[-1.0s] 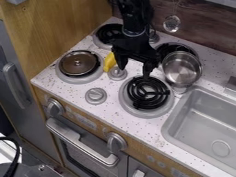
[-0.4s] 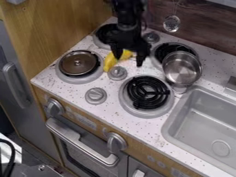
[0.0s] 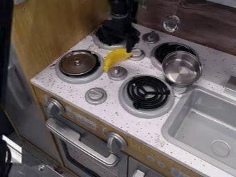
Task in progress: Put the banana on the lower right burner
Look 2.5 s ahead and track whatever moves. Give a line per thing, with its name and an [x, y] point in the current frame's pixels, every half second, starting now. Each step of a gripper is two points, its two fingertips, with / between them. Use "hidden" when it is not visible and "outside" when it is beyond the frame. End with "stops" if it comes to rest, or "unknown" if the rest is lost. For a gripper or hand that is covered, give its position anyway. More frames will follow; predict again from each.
yellow banana: [116, 58] [120, 59] [125, 56] [131, 52] [138, 69] [144, 85]
black robot gripper: [109, 45]/[129, 52] [108, 55]/[124, 61] [110, 61]/[123, 65] [116, 61]/[129, 65] [120, 73]/[136, 80] [123, 84]/[142, 94]

